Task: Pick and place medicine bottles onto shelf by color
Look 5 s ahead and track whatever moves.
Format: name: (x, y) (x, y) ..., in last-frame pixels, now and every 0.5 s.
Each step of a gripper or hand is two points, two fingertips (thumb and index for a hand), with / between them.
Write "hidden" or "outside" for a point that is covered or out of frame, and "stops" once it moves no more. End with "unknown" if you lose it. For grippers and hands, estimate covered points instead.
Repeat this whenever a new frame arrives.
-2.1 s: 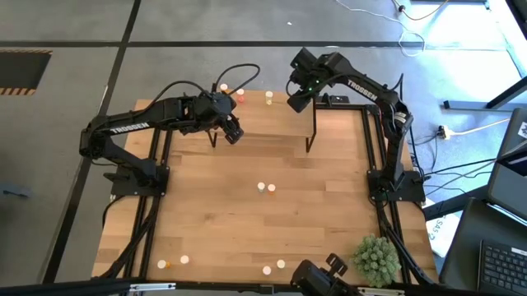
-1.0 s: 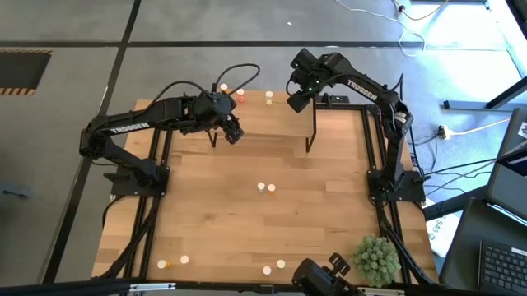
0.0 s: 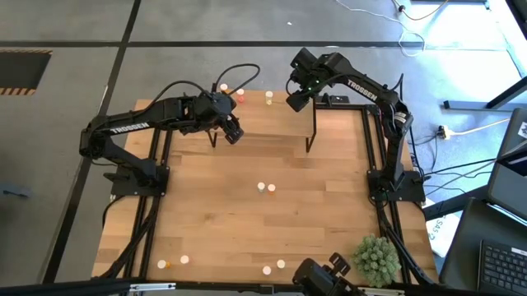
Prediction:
robot's left gripper: (231, 108)/(239, 118) (231, 108)/(239, 118) (228, 107)/(236, 117) (213, 101)/(221, 110) (207, 111)/(215, 121) (191, 127)/(198, 138) (187, 135)/(192, 146) (183, 145)/(188, 157) (186, 149)/(190, 160) stops
robot's right gripper: (299, 101)/(305, 96) (301, 96)/(307, 91) (303, 88)/(309, 82) (301, 108)/(301, 99) (307, 132)/(305, 124) (309, 145)/(309, 136) (297, 164)/(297, 155) (288, 171)/(290, 163) (283, 184)/(283, 175) (275, 190)/(275, 182) (274, 191)/(274, 183)

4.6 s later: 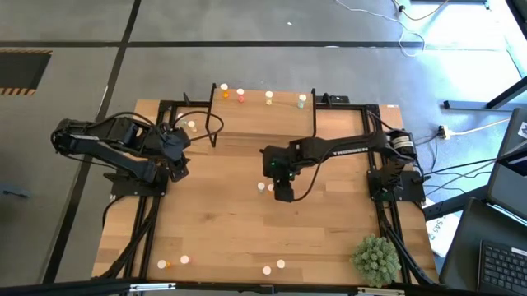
robot's left gripper: (186, 149)/(191, 160) (186, 149)/(191, 160) (185, 157)/(189, 168) (176, 191)/(178, 203) (160, 224)/(163, 234) (157, 246)/(163, 256) (164, 245)/(168, 256) (163, 259)/(167, 271) stops
robot's right gripper: (274, 190)/(274, 182) (272, 191)/(272, 183) (273, 183)/(273, 175) (285, 175)/(284, 166) (295, 180)/(290, 171) (293, 177)/(288, 167) stops

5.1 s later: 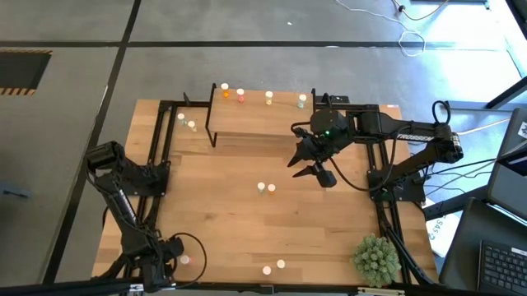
orange medicine bottle: (164, 264) (166, 264) hidden hidden hidden (216, 167) (212, 139) (212, 117) (218, 112) (223, 108) (224, 107)
robot's left gripper: (163, 258)/(166, 270) (161, 263)/(162, 268) (160, 271)/(161, 277) (161, 265)/(163, 270) (182, 226)/(184, 231) (208, 175)/(210, 180) (210, 126)/(211, 131) (212, 109)/(213, 113) (221, 104)/(222, 108) stops
robot's right gripper: (293, 177)/(288, 167) (293, 177)/(288, 167) (293, 177)/(288, 167) (293, 177)/(288, 167) (291, 175)/(286, 165) (283, 145)/(284, 134) (281, 127)/(284, 118) (284, 113)/(288, 105) (281, 115)/(284, 106) stops

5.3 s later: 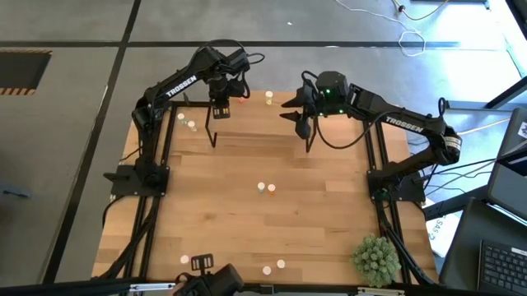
human hand: outside (179, 294)/(183, 283) (179, 293)/(186, 281) (181, 292)/(188, 278) (185, 289)/(189, 274) (186, 287)/(187, 272) (187, 285)/(185, 269) outside outside outside outside
robot's left gripper: (222, 104)/(222, 108) (222, 104)/(222, 108) (224, 104)/(224, 108) (223, 106)/(223, 110) (225, 103)/(225, 109) (224, 101)/(224, 109) (223, 93)/(223, 104) (228, 90)/(228, 102) (230, 115)/(230, 127) (208, 139)/(213, 150) (197, 160)/(203, 170)

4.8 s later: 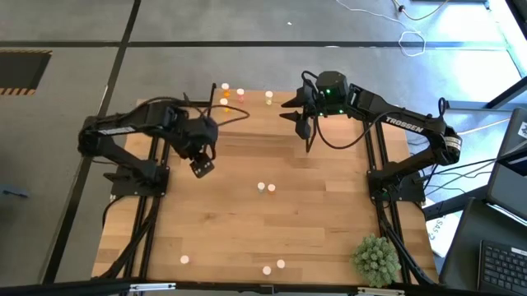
robot's left gripper: (199, 155)/(206, 164) (193, 162)/(199, 173) (190, 164)/(194, 175) stops
robot's right gripper: (280, 115)/(282, 106) (280, 126)/(281, 119) (286, 170)/(283, 162) (285, 178)/(283, 168) (269, 181)/(269, 172) (261, 190)/(261, 182) (260, 187)/(260, 179) (259, 188)/(260, 180) stops

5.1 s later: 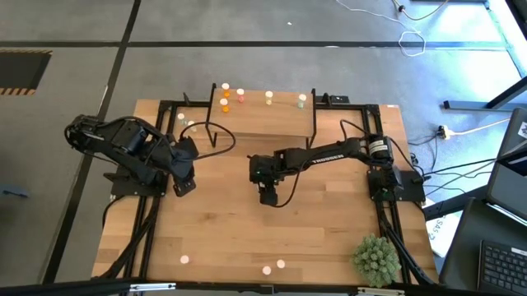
teal medicine bottle: (261, 187) hidden hidden hidden hidden hidden hidden hidden (301, 108) stops
robot's left gripper: (190, 165)/(195, 176) (190, 165)/(195, 176) (190, 165)/(195, 176) (190, 165)/(195, 176) (191, 161)/(196, 173) (198, 155)/(204, 167) (206, 146)/(211, 158) (214, 142)/(218, 154) (224, 134)/(229, 145) stops
robot's right gripper: (259, 192)/(260, 182) (259, 190)/(260, 184) (259, 190)/(260, 184) (255, 174)/(256, 169) (262, 162)/(263, 157) (276, 139)/(278, 133) (293, 113)/(295, 107) (297, 115)/(300, 109) stops

